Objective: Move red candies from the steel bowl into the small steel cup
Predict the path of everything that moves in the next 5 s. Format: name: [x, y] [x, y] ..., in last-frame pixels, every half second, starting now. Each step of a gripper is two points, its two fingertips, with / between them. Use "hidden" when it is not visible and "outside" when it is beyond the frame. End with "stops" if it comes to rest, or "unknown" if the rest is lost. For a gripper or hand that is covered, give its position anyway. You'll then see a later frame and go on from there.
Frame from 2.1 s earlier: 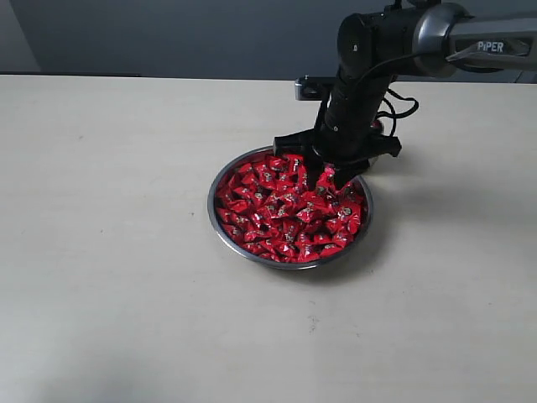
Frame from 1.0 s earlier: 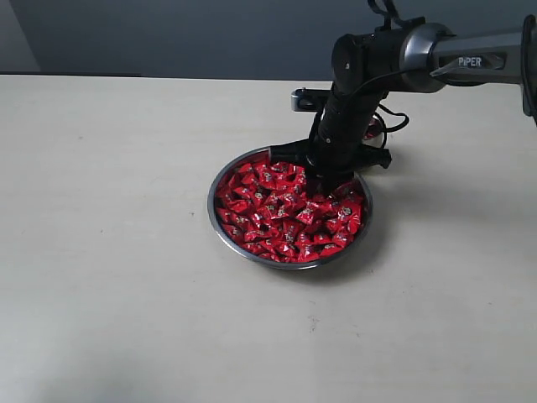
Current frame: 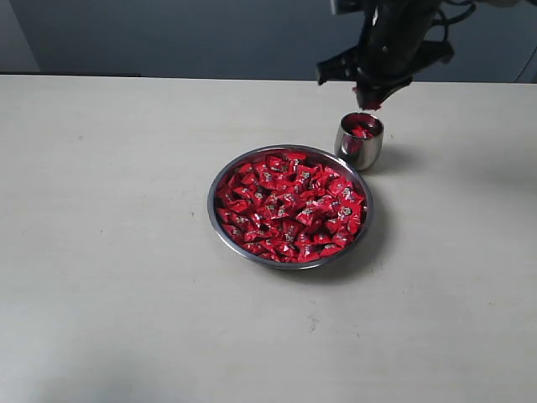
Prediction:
red wrapped candy: [368, 100] [369, 115] [366, 123] [364, 128] [363, 128] hidden hidden hidden hidden hidden hidden
robot's right gripper: [356, 107]/[370, 105] [362, 111]/[376, 110] [348, 121]/[371, 118] [321, 103]/[344, 104] [285, 163]/[308, 159] [309, 184]/[333, 179] [301, 208]/[324, 207] [289, 210]/[313, 215] [288, 208]/[313, 213] [303, 197]/[330, 204] [285, 199]/[312, 207]

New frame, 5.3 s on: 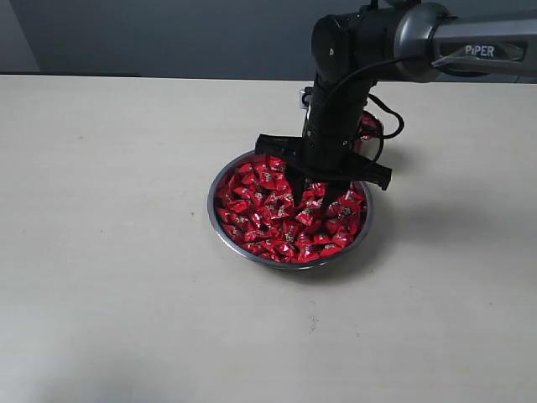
red wrapped candy: [310, 200] [310, 200] [310, 200] [307, 199] [304, 204] [302, 207] [306, 209] [311, 211] [308, 210] [303, 208] [303, 208]
robot's right gripper: [289, 206]/[316, 214] [285, 202]/[311, 212] [283, 197]/[307, 210] [285, 208]/[308, 221] [285, 220]/[307, 233] [282, 222]/[304, 236] [282, 224]/[305, 237] [295, 233]/[318, 245] [293, 233]/[316, 245] [281, 220]/[303, 233] [285, 225]/[308, 238]

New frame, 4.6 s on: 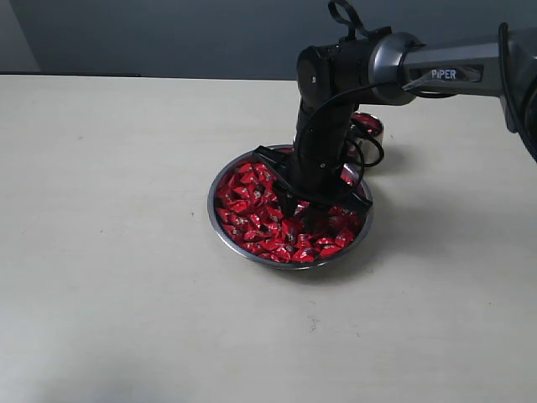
red wrapped candy: [302, 207] [303, 208] [301, 206] [301, 197] [305, 162] [359, 89] [383, 94] [372, 105] [362, 113] [362, 120] [362, 122]
robot's right gripper: [281, 221]/[304, 235] [285, 225]/[308, 238] [290, 224]/[308, 234] [285, 201]/[297, 209] [283, 167]/[297, 173] [339, 91]/[354, 95] [383, 85]/[397, 88] [361, 101]/[373, 104] [351, 111]/[363, 113] [346, 110]/[367, 114] [320, 101]/[340, 108]

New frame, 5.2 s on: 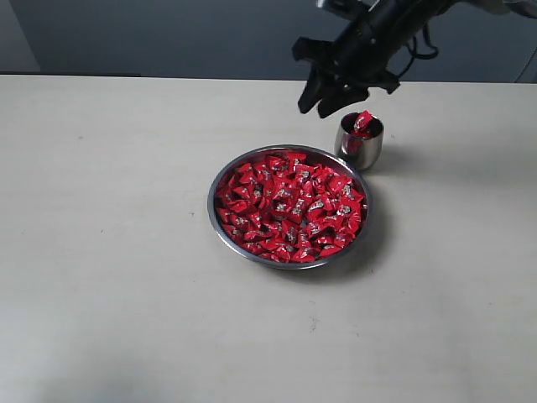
red wrapped candy: [284, 191] [284, 191] [284, 191] [284, 191] [285, 195] [290, 190] [317, 140] [364, 94] [354, 114] [356, 122] [357, 124]
robot's right gripper: [290, 110]/[310, 116] [269, 158]/[287, 149] [270, 207]/[288, 196] [264, 190]/[282, 179] [267, 203]/[284, 193] [275, 206]/[284, 200] [300, 138]/[309, 132] [345, 92]/[356, 88] [338, 116]/[348, 113] [347, 122]/[357, 117] [346, 124]/[356, 120]

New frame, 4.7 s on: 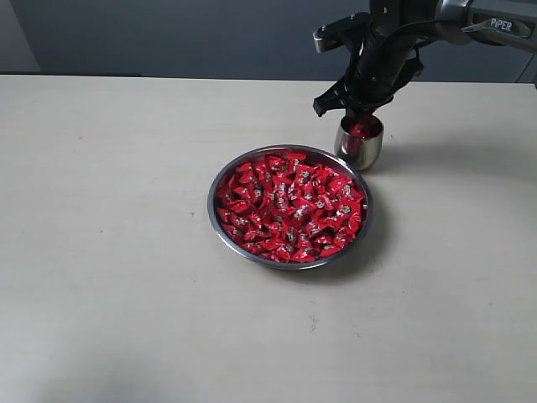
robot's right gripper: [348, 122]/[358, 118] [347, 126]/[357, 122] [342, 124]/[363, 116] [310, 96]/[333, 92] [305, 153]/[327, 147] [252, 208]/[272, 194] [259, 213]/[277, 199] [261, 214]/[276, 202] stops

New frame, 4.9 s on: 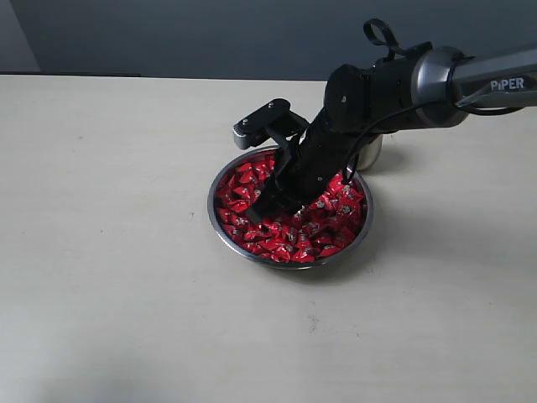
red wrapped candy: [282, 213] hidden hidden hidden hidden hidden [371, 99] [377, 117] [374, 121] [372, 125] [373, 126]
robot's right gripper: [261, 217]/[276, 205] [261, 216]/[276, 204] [262, 221]/[277, 209] [269, 215]/[270, 214] [284, 177]/[285, 176] [368, 90]/[369, 90] [364, 102]/[364, 102] [377, 109]/[378, 109] [369, 119]/[369, 119] [362, 121]/[371, 119] [359, 112]/[378, 107]

